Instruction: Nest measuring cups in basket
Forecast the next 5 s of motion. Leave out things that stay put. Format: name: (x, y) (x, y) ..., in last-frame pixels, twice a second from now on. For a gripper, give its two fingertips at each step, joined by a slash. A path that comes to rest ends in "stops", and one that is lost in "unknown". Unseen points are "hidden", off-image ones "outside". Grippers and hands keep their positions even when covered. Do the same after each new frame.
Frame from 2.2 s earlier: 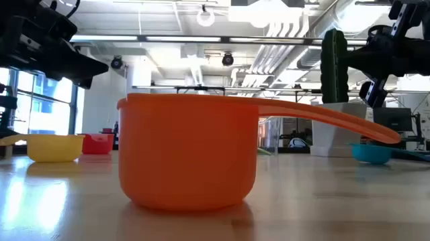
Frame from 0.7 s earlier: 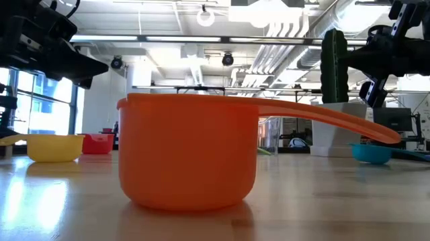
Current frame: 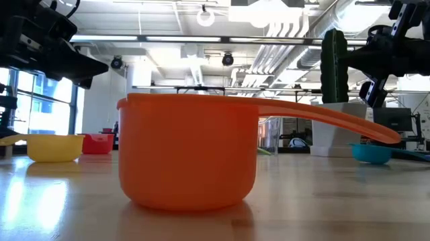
robot's left gripper: (106, 69)/(106, 69) (106, 69)/(106, 69) (106, 69)/(106, 69) (106, 69)/(106, 69) (106, 69)/(106, 69) (106, 69)/(106, 69) (110, 70)/(108, 69) (119, 64)/(118, 63) (124, 40)/(124, 41) (138, 65)/(140, 66) (123, 88)/(128, 88)

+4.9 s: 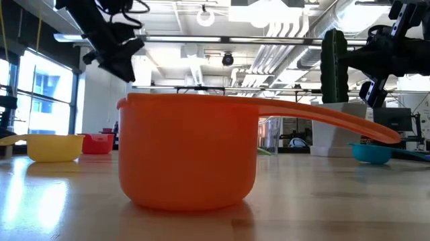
red measuring cup: (97, 143) (97, 143) (97, 143) (97, 143) (97, 143) (98, 143) (98, 143) (96, 142) (102, 135) (129, 102) (165, 32)
robot's left gripper: (128, 82)/(132, 82) (114, 104)/(117, 105) (89, 112)/(86, 114) (78, 118)/(72, 119) (84, 118)/(79, 120) (84, 127)/(79, 128) (87, 134)/(82, 136) (86, 139)/(85, 139) (96, 135)/(96, 136) (128, 95)/(128, 95) (152, 19)/(151, 19)

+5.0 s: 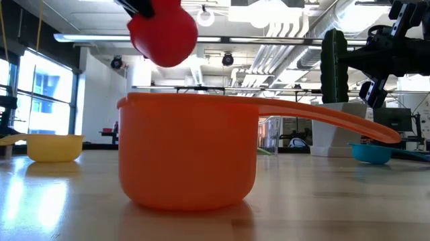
red measuring cup: (165, 32) (188, 30) (185, 28) (181, 25) (179, 39) (177, 57) (182, 76) (192, 109) (200, 135) stops
robot's left gripper: (152, 19)/(151, 19) (174, 9)/(173, 8) outside outside outside (151, 21)/(150, 19) (158, 43)/(153, 36) (161, 47)/(156, 39) (76, 58)/(67, 53) outside outside

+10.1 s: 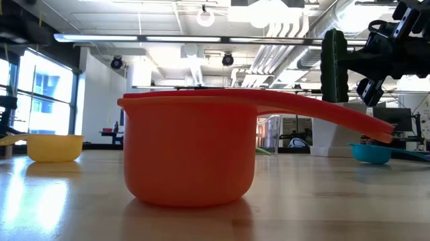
orange measuring cup: (200, 147) (200, 147) (200, 147) (200, 147) (198, 147) (189, 147) (177, 147) (167, 147) stops
red measuring cup: (200, 135) (200, 135) (200, 135) (200, 135) (199, 134) (190, 135) (178, 135) (169, 136) stops
dark blue measuring cup: hidden (5, 90) (102, 44) (155, 28) (170, 54) (173, 77) (171, 99) (171, 117) stops
robot's left gripper: outside (26, 78)/(26, 78) (126, 39)/(126, 39) (172, 17)/(172, 17) (187, 51)/(187, 51) (181, 66)/(181, 66) (180, 69)/(175, 69) (187, 71)/(178, 70) outside outside outside
robot's right gripper: (337, 62)/(337, 62) (337, 62)/(337, 62) (337, 62)/(337, 62) (337, 62)/(337, 62) (337, 64)/(337, 64) (337, 65)/(337, 65) (337, 65)/(337, 65) (337, 65)/(337, 65) (336, 65)/(336, 65) (336, 64)/(336, 64) (339, 29)/(339, 29)

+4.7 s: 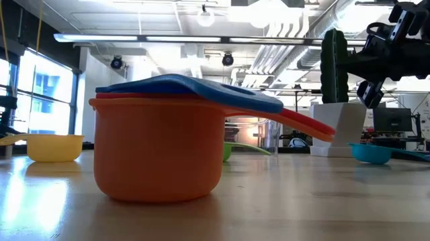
dark blue measuring cup: (171, 117) (171, 117) (171, 117) (171, 117) (171, 117) (172, 118) (174, 120) (176, 123) (176, 126) stops
robot's left gripper: outside outside outside outside (61, 68)/(14, 48) (113, 80)/(84, 65) (149, 89)/(131, 77) (178, 95)/(166, 86) (160, 98)/(147, 90) (135, 73)/(123, 66) (70, 80)/(59, 78)
robot's right gripper: (335, 65)/(335, 65) outside (328, 3)/(328, 3) (332, 45)/(332, 45) (309, 56)/(309, 56) (282, 122)/(282, 122) (276, 139)/(276, 139) (286, 127)/(286, 127) (290, 122)/(290, 122) (314, 87)/(314, 88) outside

